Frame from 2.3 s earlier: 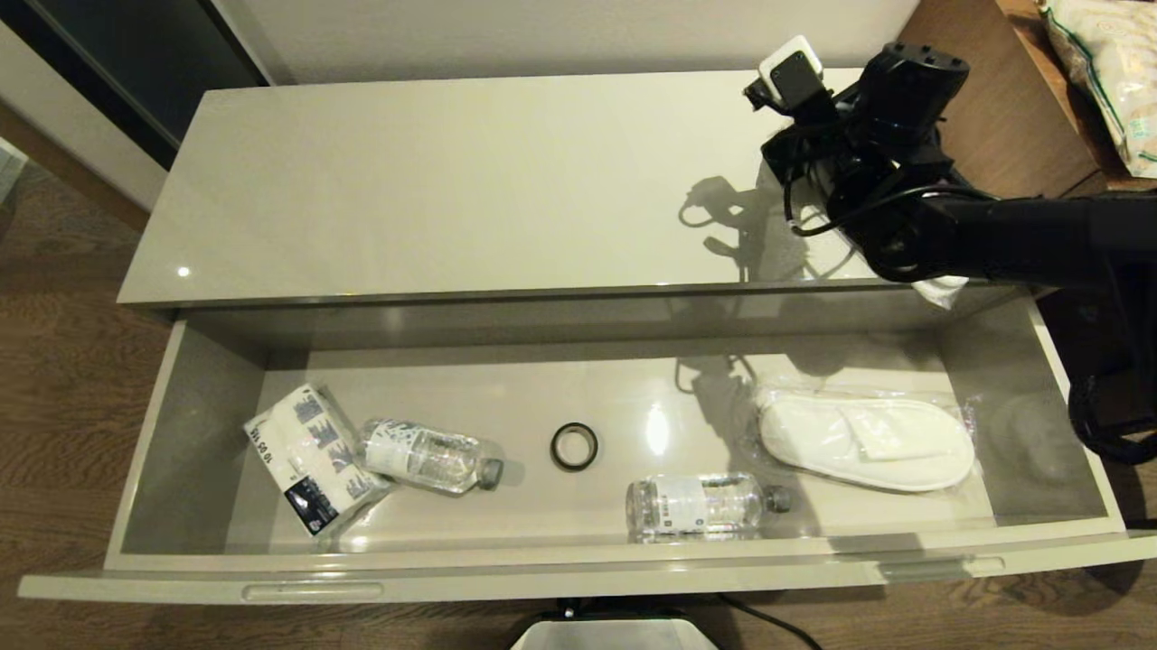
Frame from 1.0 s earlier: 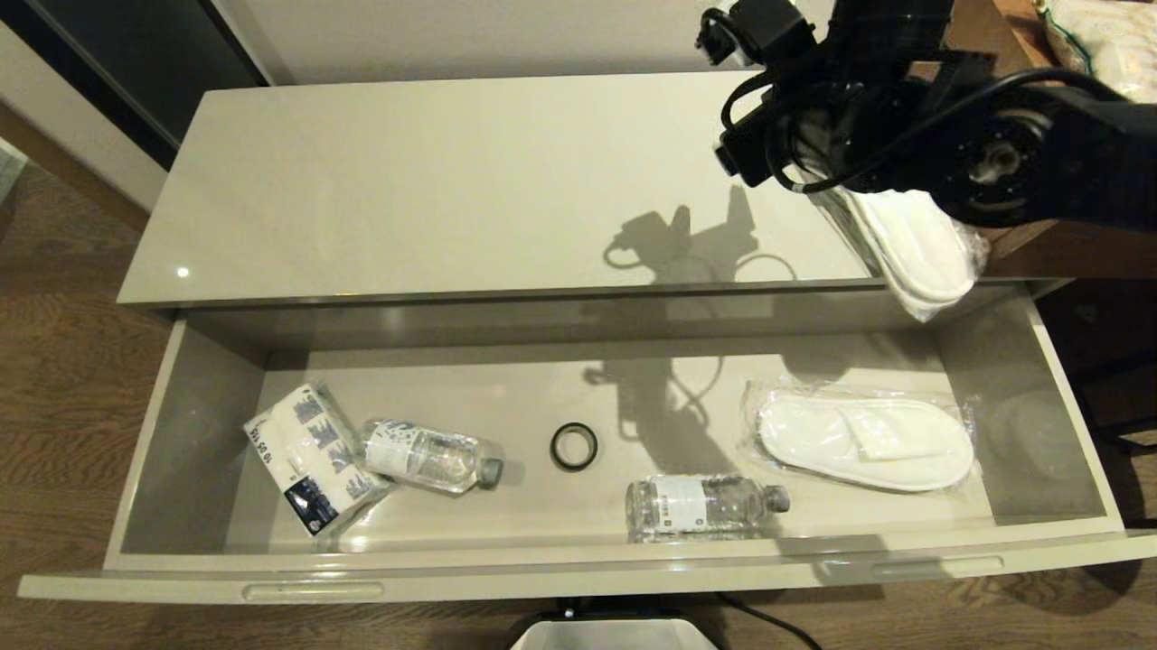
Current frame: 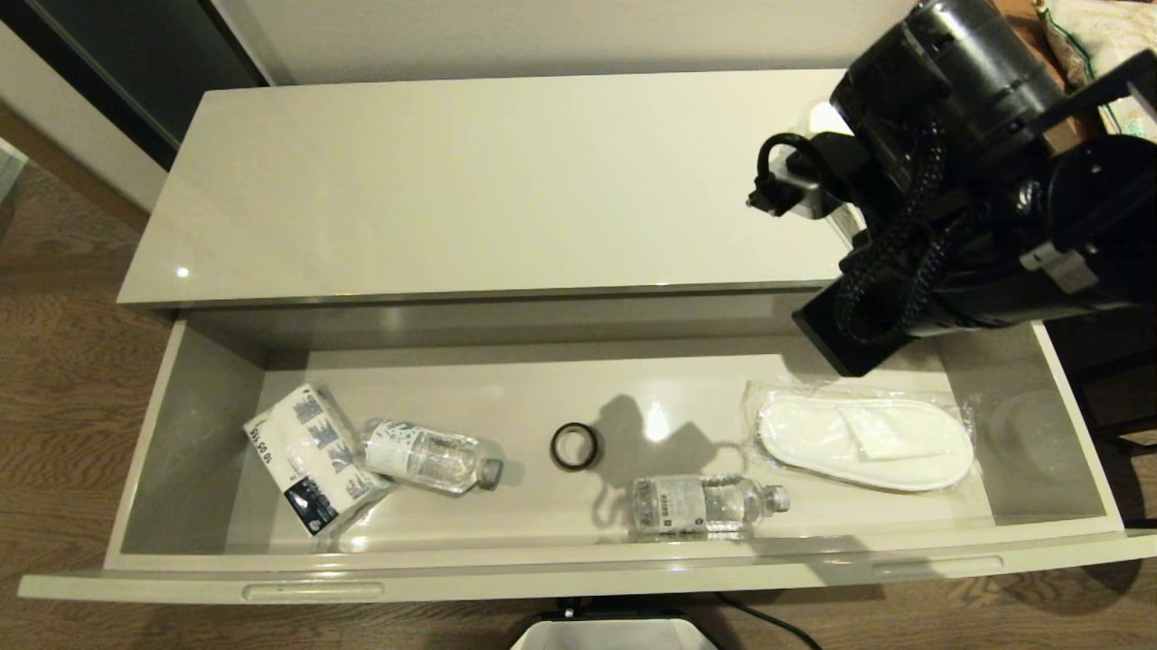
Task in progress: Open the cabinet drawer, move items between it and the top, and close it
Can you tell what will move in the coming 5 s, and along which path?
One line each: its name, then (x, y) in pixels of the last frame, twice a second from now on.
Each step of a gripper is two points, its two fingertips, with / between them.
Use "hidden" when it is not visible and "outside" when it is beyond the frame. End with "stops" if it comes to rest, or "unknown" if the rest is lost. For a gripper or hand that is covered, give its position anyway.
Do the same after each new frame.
robot's right gripper: (822, 299)/(839, 286) (910, 374)/(912, 371) (915, 439)/(916, 435) (892, 449)/(893, 445) (993, 526)/(991, 513) (1041, 621)/(1023, 497) outside/(1052, 509) outside/(1090, 527) outside/(1133, 488) (1144, 634)/outside (1094, 564)/outside

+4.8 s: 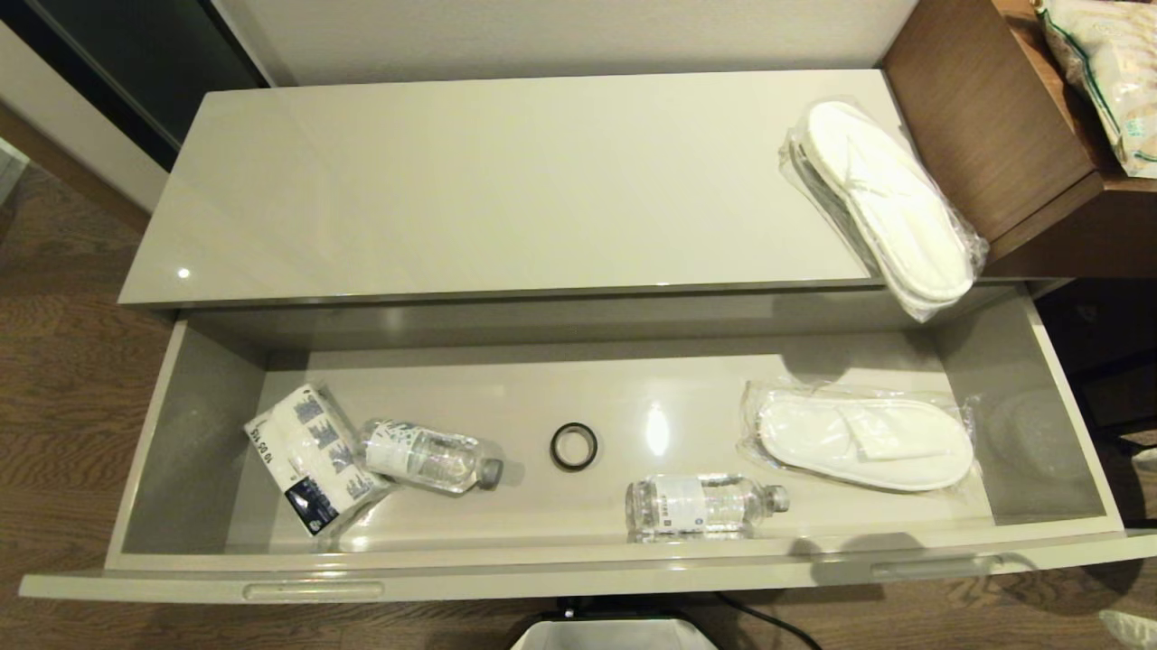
wrapped white slippers: (864, 441) (864, 441) (864, 441) (864, 441) (864, 441) (866, 437) (869, 429) (873, 421) (877, 424) (879, 426) (880, 411)
robot's right gripper: (1108, 599)/(1144, 440) (1050, 540)/(1139, 438) (938, 437)/(1044, 378) (876, 391)/(967, 348) (898, 425)/(982, 384) (859, 443)/(928, 398) (840, 402)/(891, 352) (855, 417)/(905, 366) (874, 422)/(898, 397) (877, 417)/(878, 416) (869, 379)/(870, 378)

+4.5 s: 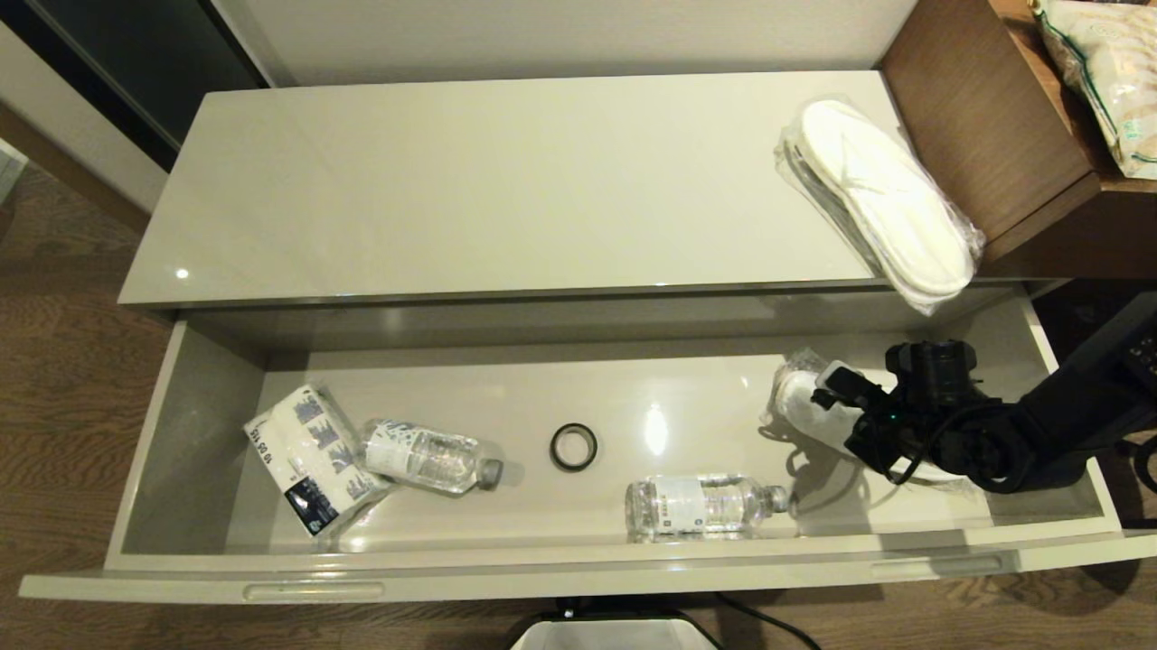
wrapped white slippers: (886, 202) (884, 196) (881, 190) (882, 188) (884, 189) (888, 183) (891, 173) stops
wrapped white slippers: (879, 426) (880, 410) (882, 395) (861, 339) (827, 257) (796, 199) (777, 177) stops
robot's right gripper: (876, 417)/(878, 416) (868, 375)/(869, 374) (879, 354)/(881, 352) (913, 341)/(915, 339) (881, 179)/(883, 177) (779, 160)/(781, 158) (756, 168)/(781, 150) (761, 128)/(820, 84) (821, 96)/(884, 47) (951, 272)/(954, 270) outside

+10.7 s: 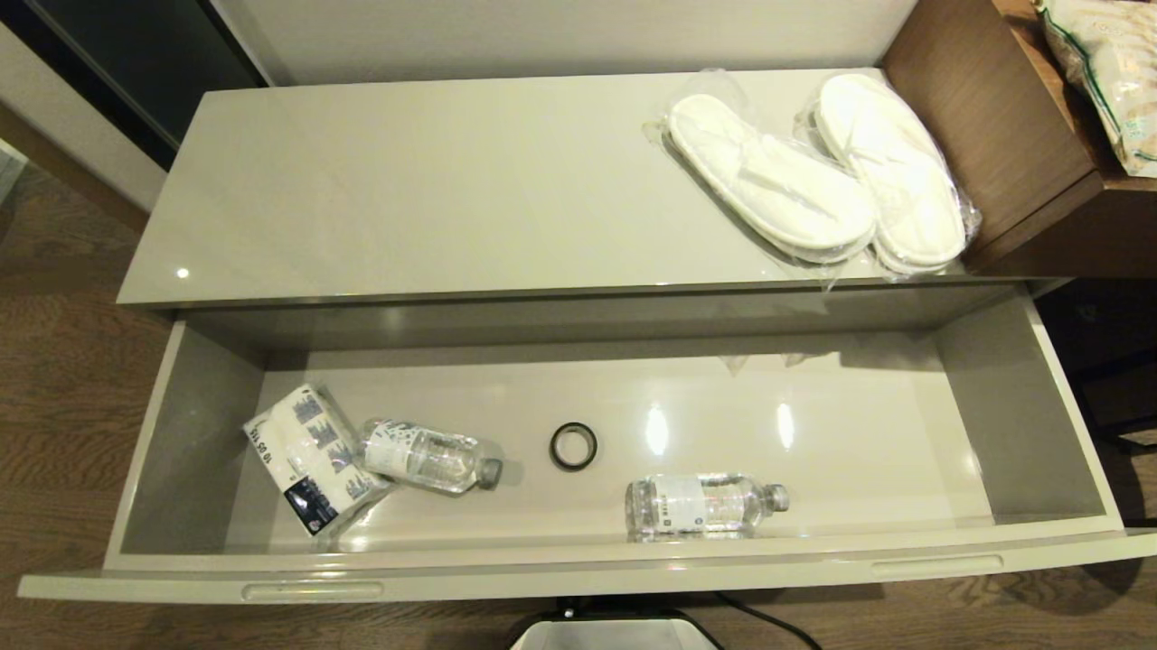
wrapped white slippers: (772, 179) (772, 179) (772, 179) (772, 179) (772, 179) (774, 175) (775, 168) (774, 163) (769, 157) (759, 153) (754, 150)
robot's right gripper: outside outside outside (948, 269)/(950, 270) (838, 223)/(877, 239) (804, 239)/(872, 265) (806, 217)/(886, 246) (828, 184)/(914, 219) (819, 185)/(897, 224) (784, 208)/(858, 245) (785, 208)/(837, 235)

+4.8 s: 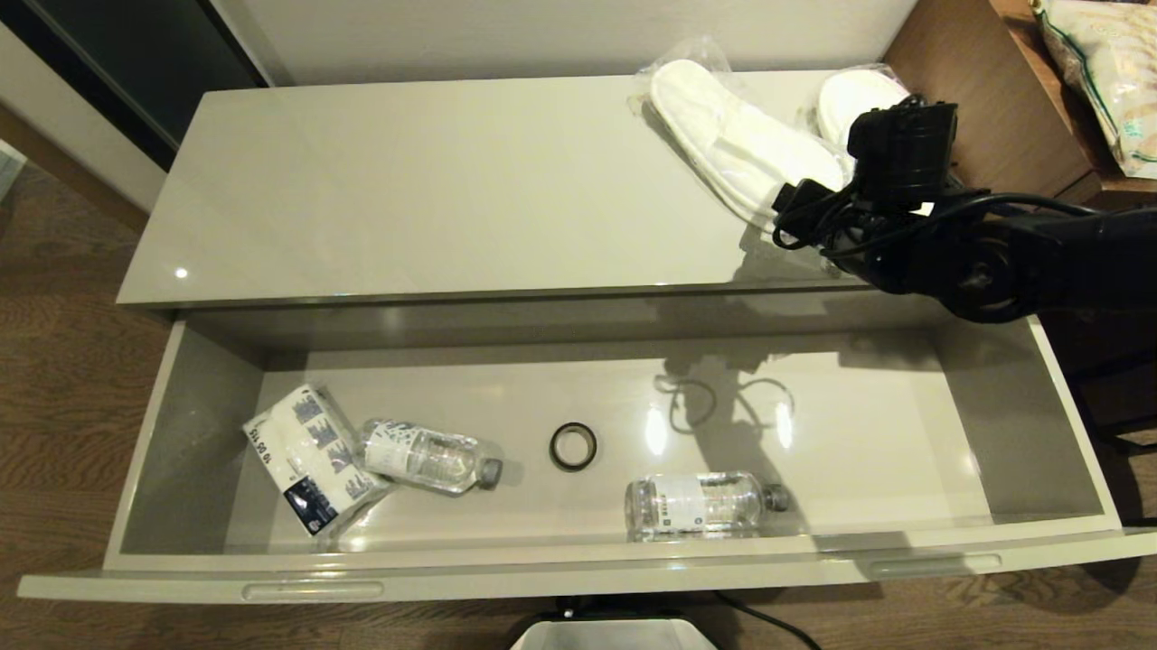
wrapped white slippers: (754, 152) (755, 148) (754, 154) (748, 174) (749, 211) (810, 324) (876, 424) (882, 400) (891, 355) (892, 364) (870, 403)
robot's right gripper: (778, 207)/(848, 243) (795, 214)/(831, 232) (803, 210)/(837, 227) (835, 205)/(838, 206) (862, 192)/(865, 193) (913, 292)/(916, 293) (1039, 449)/(1043, 450) (978, 390)/(982, 392) (983, 338)/(987, 339) (985, 351)/(989, 352) (965, 350)/(1007, 358)

